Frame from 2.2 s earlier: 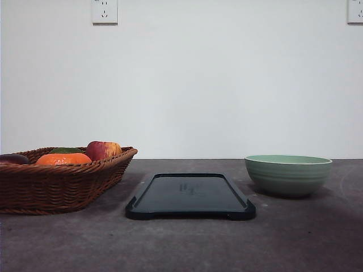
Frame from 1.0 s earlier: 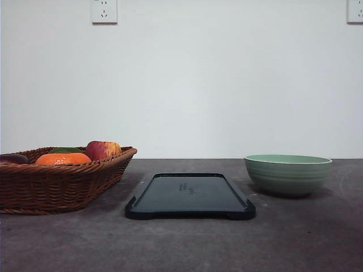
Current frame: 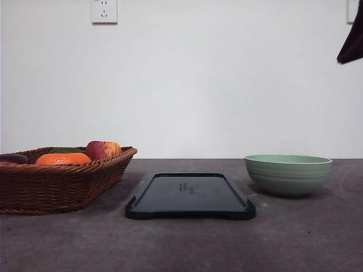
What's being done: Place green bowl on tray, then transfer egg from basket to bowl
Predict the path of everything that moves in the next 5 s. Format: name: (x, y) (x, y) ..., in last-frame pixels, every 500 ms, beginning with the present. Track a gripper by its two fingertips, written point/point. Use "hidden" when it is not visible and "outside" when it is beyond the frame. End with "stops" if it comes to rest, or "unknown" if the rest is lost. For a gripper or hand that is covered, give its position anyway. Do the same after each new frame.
green bowl: (288, 176) (288, 176) (288, 176) (288, 176) (288, 167) (274, 157) (240, 163) (206, 169) (187, 172) stops
robot's left gripper: outside (11, 88)/(20, 85) (7, 89)/(24, 83) (7, 89)/(24, 83) (10, 86)/(27, 80) stops
robot's right gripper: (336, 60)/(336, 60) (321, 84)/(335, 89) (327, 99)/(348, 105) (317, 141)/(336, 145) (322, 169)/(322, 169) (289, 116)/(289, 116) (213, 120)/(213, 120) (212, 154)/(212, 154) (210, 158)/(219, 160) (228, 102)/(237, 104) (293, 71)/(304, 75)

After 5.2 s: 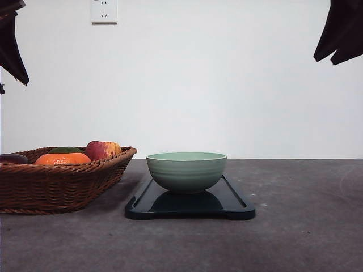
brown egg: hidden hidden hidden hidden hidden hidden hidden (98, 94) (162, 107) (178, 153) (183, 163)
robot's left gripper: (8, 89)/(26, 83) (43, 111)/(61, 106) (63, 145)/(80, 143) (63, 167)/(84, 166) (62, 180)/(83, 179) (65, 186)/(78, 185) (65, 184)/(75, 183) (110, 101)/(118, 99) (176, 127)/(185, 125) (187, 166)/(196, 165) (193, 174)/(202, 173)

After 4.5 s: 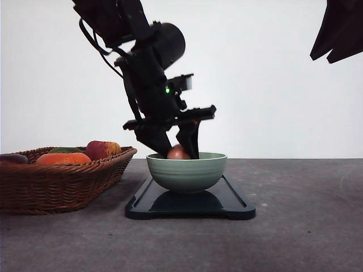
brown egg: (179, 156) (184, 164) hidden hidden hidden hidden hidden hidden hidden hidden hidden
robot's left gripper: (187, 166)/(196, 165) (193, 174)/(202, 173) (193, 182)/(209, 181) (186, 171)/(210, 170) (180, 110)/(204, 106) (131, 100)/(156, 93) (34, 91)/(65, 81) outside/(3, 92) outside outside outside
robot's right gripper: (308, 59)/(319, 62) (308, 59)/(319, 62) (308, 60)/(320, 63) (308, 60)/(320, 63) (309, 62)/(321, 65) (311, 64)/(322, 67) (310, 69)/(321, 73) (316, 72)/(316, 72) (313, 69)/(313, 69) stops

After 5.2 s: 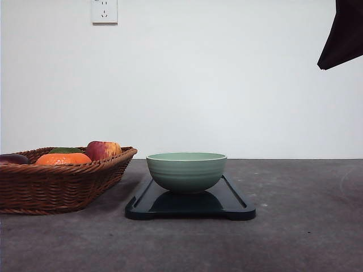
robot's right gripper: (313, 69)/(314, 69) (313, 69)/(314, 69) (333, 68)/(334, 68) outside outside outside outside stops

